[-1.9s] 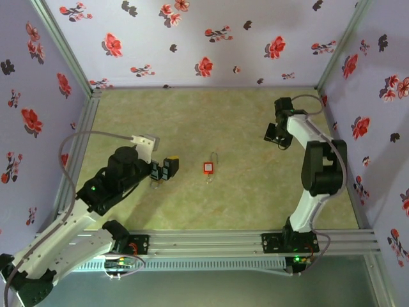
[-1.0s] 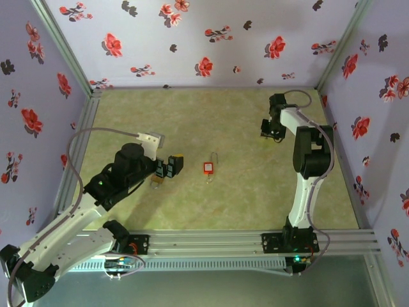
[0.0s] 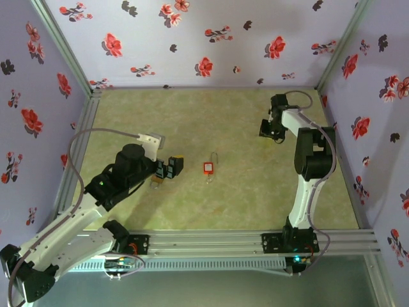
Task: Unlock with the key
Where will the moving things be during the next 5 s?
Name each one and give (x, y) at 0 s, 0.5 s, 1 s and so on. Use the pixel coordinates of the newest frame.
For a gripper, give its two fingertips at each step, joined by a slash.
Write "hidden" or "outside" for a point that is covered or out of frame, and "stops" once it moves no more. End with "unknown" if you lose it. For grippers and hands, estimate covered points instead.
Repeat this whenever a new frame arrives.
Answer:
small silver key: hidden (262, 134) hidden hidden hidden (238, 127) (216, 137) (216, 137) (216, 137) (214, 137) (207, 139)
robot's left gripper: (160, 148)/(181, 156) (160, 149)/(182, 157) (160, 149)/(182, 157) (160, 149)/(182, 157) (162, 147)/(183, 154) (191, 135)/(205, 129) (204, 132)/(213, 125) (210, 134)/(215, 129) (211, 137)/(216, 131) (210, 147)/(213, 134) (213, 139)/(213, 126)
robot's right gripper: (263, 136)/(268, 137) (261, 130)/(267, 131) (259, 135)/(263, 135) (262, 136)/(264, 136) (262, 137)/(262, 137) (242, 130)/(242, 130) (220, 139)/(220, 139) (219, 140)/(220, 140) (219, 139)/(219, 139) (218, 134)/(219, 135) (209, 138)/(209, 138)

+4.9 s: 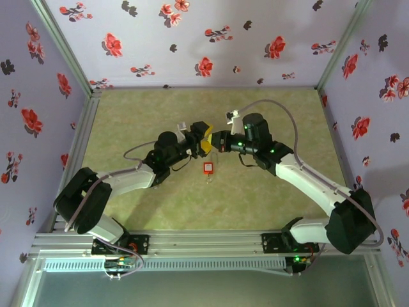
small silver key: (207, 139) (208, 140) (208, 144) (208, 147) (207, 146) (201, 135) (202, 133) (201, 133) (201, 133) (208, 138) (215, 144)
robot's left gripper: (213, 140)/(213, 126) (212, 137)/(212, 129) (212, 134)/(212, 131) (211, 136)/(211, 135) (208, 136)/(208, 136) (202, 121)/(202, 121) (206, 119)/(206, 119) (204, 120)/(204, 120) (204, 119)/(204, 119) (182, 125)/(190, 117) (146, 147)/(169, 142)
robot's right gripper: (209, 138)/(210, 138) (210, 140)/(210, 140) (209, 144)/(210, 144) (211, 146)/(211, 146) (211, 145)/(213, 144) (209, 137)/(215, 142) (204, 133)/(204, 137) (203, 135)/(203, 136) (203, 136)/(203, 136) (208, 140)/(208, 140) (218, 147)/(218, 147)

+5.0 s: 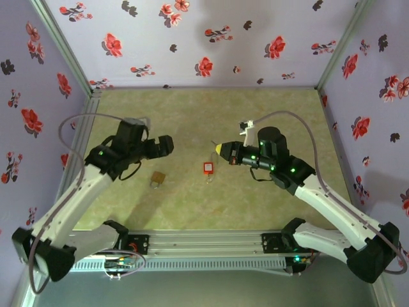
brass padlock: (157, 180) (157, 180) (157, 180) (156, 180) hidden hidden (202, 175) stops
small silver key: (215, 144) (222, 150) (224, 152) (224, 151) (227, 149) (221, 159) (213, 171) (212, 171) (212, 170) (212, 170) hidden
robot's left gripper: (146, 147)/(169, 143) (147, 175)/(166, 177) (149, 177)/(166, 179) (152, 178)/(163, 180) (164, 171)/(173, 174) (191, 156)/(195, 166) (203, 160)/(204, 172) (203, 160)/(204, 172) (204, 161)/(204, 173) (204, 163)/(204, 174) (204, 165)/(204, 177)
robot's right gripper: (218, 148)/(218, 148) (226, 154)/(226, 154) (228, 156)/(228, 156) (227, 155)/(228, 155) (230, 153)/(230, 153) (228, 162)/(228, 162) (217, 172)/(217, 172) (217, 170)/(217, 170) (216, 171)/(216, 171) stops

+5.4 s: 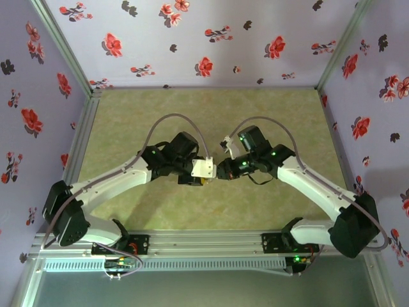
brass padlock: (204, 178) (204, 180) (203, 183) (203, 181) (207, 177) (212, 175) (215, 173) (216, 173) (216, 169) (219, 149) (219, 147)
robot's left gripper: (205, 168)/(204, 180) (203, 171)/(203, 182) (202, 177)/(201, 189) (202, 174)/(202, 185) (199, 163)/(201, 173) (211, 165)/(214, 176) (216, 167)/(217, 179) (216, 167)/(218, 178) (215, 164)/(218, 180) (195, 137)/(208, 143) (209, 150)/(213, 149)
robot's right gripper: (214, 175)/(214, 175) (213, 177)/(213, 177) (211, 183)/(211, 183) (207, 179)/(207, 179) (204, 167)/(204, 167) (213, 159)/(219, 166) (219, 161)/(225, 168) (213, 171)/(219, 176) (214, 173)/(216, 174) (223, 150)/(225, 151) (222, 142)/(223, 143)

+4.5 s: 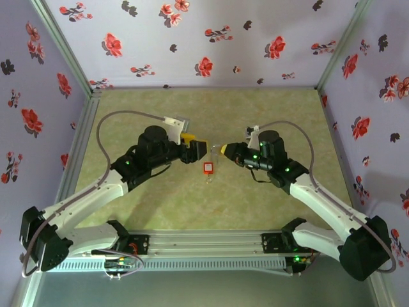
brass padlock: (219, 149) (219, 147) (222, 145) (232, 146) (243, 162) (245, 166) (238, 164) stops
robot's left gripper: (196, 137)/(208, 143) (209, 150)/(213, 149) (214, 143)/(218, 142) (222, 137)/(226, 137) (205, 155)/(212, 154) (196, 151)/(204, 150) (187, 149)/(196, 148) (179, 151)/(190, 150) (174, 153)/(186, 152) (142, 133)/(163, 133) (97, 149)/(121, 142)
robot's right gripper: (223, 150)/(225, 151) (222, 142)/(223, 143) (223, 146)/(224, 148) (231, 145)/(231, 146) (246, 164)/(247, 166) (245, 164)/(247, 166) (239, 162)/(241, 165) (239, 156)/(240, 166) (250, 155)/(258, 167) (269, 148)/(291, 157) (296, 145)/(318, 155)

